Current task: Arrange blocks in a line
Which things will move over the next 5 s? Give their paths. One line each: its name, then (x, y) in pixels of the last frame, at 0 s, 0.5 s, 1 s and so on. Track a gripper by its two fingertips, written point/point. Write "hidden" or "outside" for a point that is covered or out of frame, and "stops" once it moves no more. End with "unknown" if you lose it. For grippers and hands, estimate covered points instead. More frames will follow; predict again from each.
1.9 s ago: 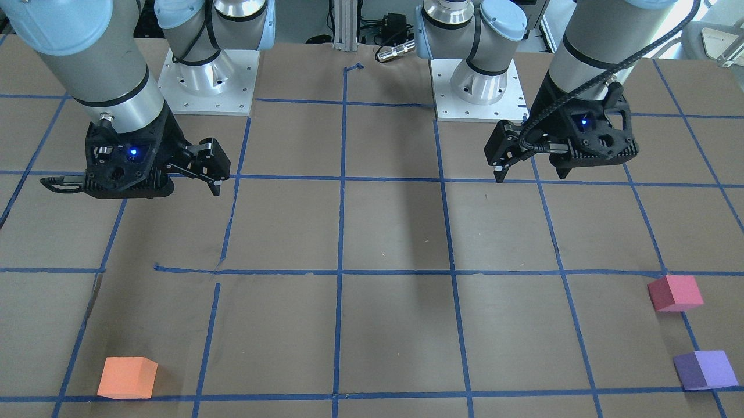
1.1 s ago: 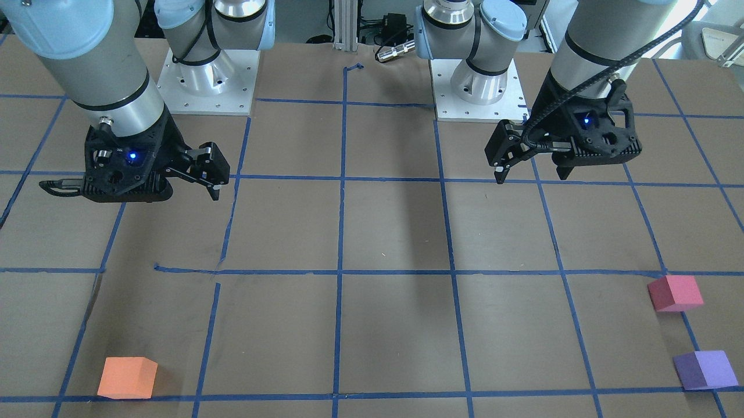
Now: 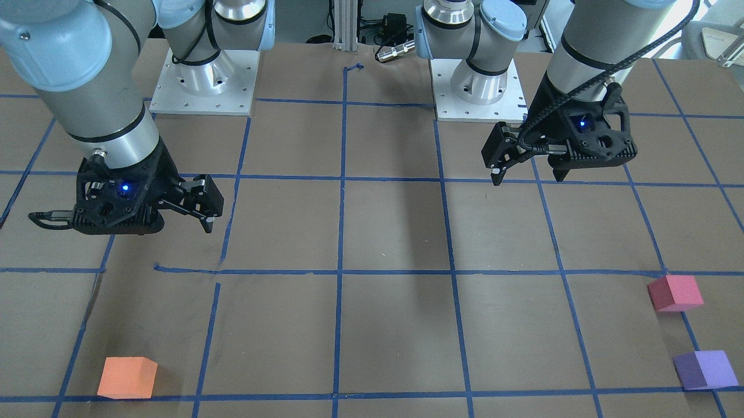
orange block: (128, 377) (128, 377) (128, 377) (128, 377) (127, 378) (127, 379) (190, 363) (253, 347) (305, 334) (338, 327) (356, 324)
robot's right gripper: (207, 227)/(146, 228) (179, 272)/(118, 272) (147, 323)/(87, 329) (143, 357)/(85, 365) (146, 375)/(90, 383) (135, 383)/(99, 387) (157, 374)/(120, 378) (261, 345)/(227, 346) (342, 332)/(312, 333) (368, 328)/(338, 327) (379, 324)/(332, 323)

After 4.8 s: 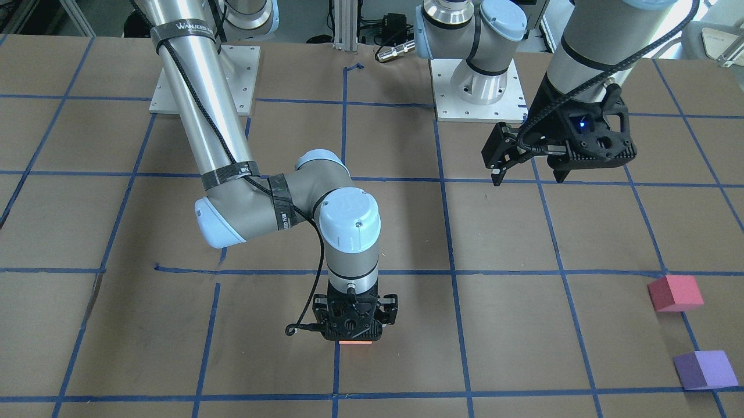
orange block: (356, 324) (356, 324) (356, 324) (356, 324) (356, 324) (356, 324) (356, 324) (356, 324) (364, 328) (386, 337) (407, 347)
robot's left gripper: (554, 179)/(497, 182) (553, 183)/(497, 187) (546, 255)/(492, 260) (516, 329)/(466, 335) (464, 348)/(414, 354) (400, 343)/(350, 344) (385, 331)/(338, 331) (379, 328)/(334, 327) (380, 328)/(335, 328) (371, 328)/(342, 329) (379, 333)/(351, 335)
robot's right gripper: (375, 328)/(336, 327) (360, 310)/(310, 306) (280, 244)/(223, 241) (246, 168)/(188, 167) (242, 148)/(183, 145) (255, 145)/(196, 146) (239, 147)/(180, 146) (232, 144)/(173, 143) (225, 143)/(164, 142) (207, 142)/(147, 140) (204, 141)/(143, 139)

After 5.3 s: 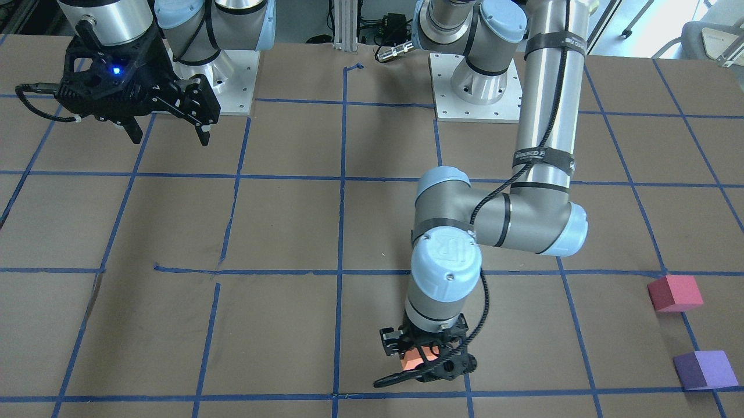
orange block: (421, 353) (547, 346) (630, 339) (709, 333) (707, 330) (704, 327) (701, 325) (697, 325) (693, 325) stops
robot's left gripper: (435, 347)/(407, 354) (545, 345)/(518, 354) (662, 330)/(633, 335) (717, 334)/(689, 336) (719, 334)/(693, 335) (716, 328)/(692, 332) (707, 327)/(684, 330) (700, 327)/(677, 329) (698, 329)/(674, 330) (695, 329)/(671, 330) (692, 329)/(668, 329)

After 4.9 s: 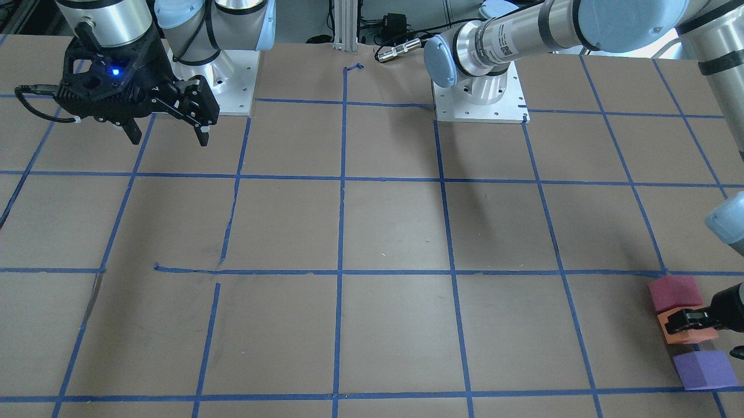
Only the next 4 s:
robot's left gripper: (693, 329)/(669, 330) (689, 329)/(665, 329) (700, 331)/(666, 331) (725, 334)/(681, 334) (741, 305)/(689, 301) (723, 206)/(666, 202) (660, 157)/(605, 155) (578, 163)/(521, 162) (516, 158)/(458, 154)

